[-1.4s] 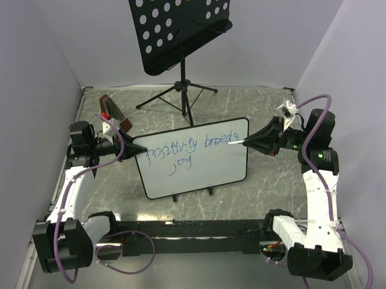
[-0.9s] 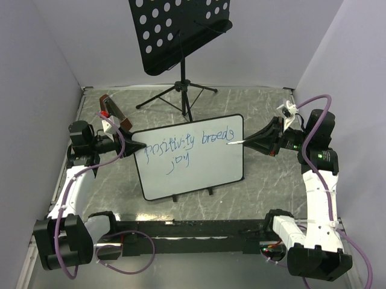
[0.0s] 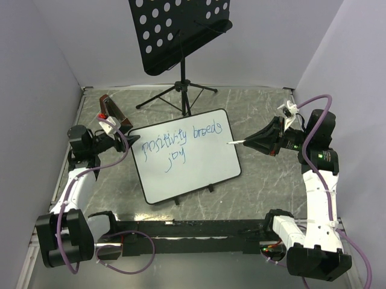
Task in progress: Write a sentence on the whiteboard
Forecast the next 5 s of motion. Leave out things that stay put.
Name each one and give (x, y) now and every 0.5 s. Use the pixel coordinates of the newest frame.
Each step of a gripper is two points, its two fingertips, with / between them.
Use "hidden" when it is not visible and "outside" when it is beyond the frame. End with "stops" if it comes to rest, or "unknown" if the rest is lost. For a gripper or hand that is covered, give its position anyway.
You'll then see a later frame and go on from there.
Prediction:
white marker pen: (241, 142) (241, 142) (241, 142) (247, 142) (257, 143) (265, 139) hidden hidden hidden hidden hidden
robot's left gripper: (133, 127)/(140, 136) (129, 125)/(137, 135) (116, 117)/(132, 131) (104, 112)/(124, 118) (165, 150)/(177, 156) (170, 172)/(186, 175) (151, 166)/(167, 166) stops
robot's right gripper: (244, 141)/(244, 140) (244, 141)/(245, 139) (244, 141)/(245, 139) (245, 142)/(245, 141) (252, 143)/(253, 142) (265, 138)/(266, 138) (247, 137)/(249, 136) (237, 129)/(239, 129) (232, 132)/(234, 131) (230, 133)/(231, 132) (226, 135)/(227, 134)

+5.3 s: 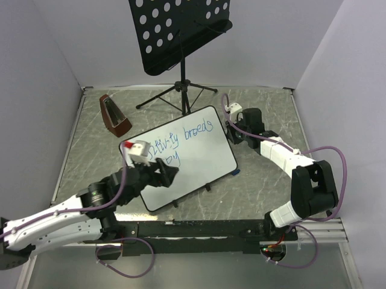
white marker pen: hidden hidden hidden hidden (280, 118) (281, 118) (279, 119) (254, 138) (222, 163) (215, 171) (214, 172)
blue marker cap: (235, 172) hidden hidden hidden hidden hidden hidden hidden (199, 180) stops
robot's left gripper: (161, 164)/(178, 168) (221, 176)/(233, 186) (238, 183)/(248, 191) (229, 178)/(241, 185) (229, 172)/(240, 179) (234, 172)/(237, 174) (231, 178)/(231, 179) (217, 183)/(217, 183) (197, 181)/(197, 182) stops
robot's right gripper: (228, 135)/(229, 135) (262, 120)/(264, 120) (275, 117)/(277, 117) (276, 117)/(278, 117) (276, 117)/(278, 117) (277, 117)/(278, 117) (277, 118)/(278, 118) (259, 131)/(260, 130) (223, 163)/(223, 161) (216, 170)/(216, 168) (215, 170)/(214, 168)

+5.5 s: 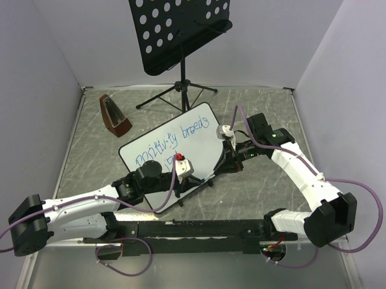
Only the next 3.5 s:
white marker pen: (213, 174) (214, 174) (215, 174) (216, 173) (238, 169) (245, 168) stops
blue marker cap: (201, 181) (206, 181) (208, 183) (211, 184) (234, 179) (243, 179) stops
robot's left gripper: (200, 182)/(200, 182) (205, 180)/(205, 180) (209, 181)/(209, 181) (205, 165)/(209, 173) (164, 140)/(180, 150) (145, 141)/(164, 148) (116, 130)/(137, 128) (96, 120)/(118, 114)
robot's right gripper: (214, 172)/(213, 171) (212, 174)/(212, 173) (209, 176)/(209, 175) (213, 174)/(213, 173) (236, 169)/(237, 169) (246, 161)/(253, 158) (258, 128)/(275, 119) (271, 110)/(294, 109)

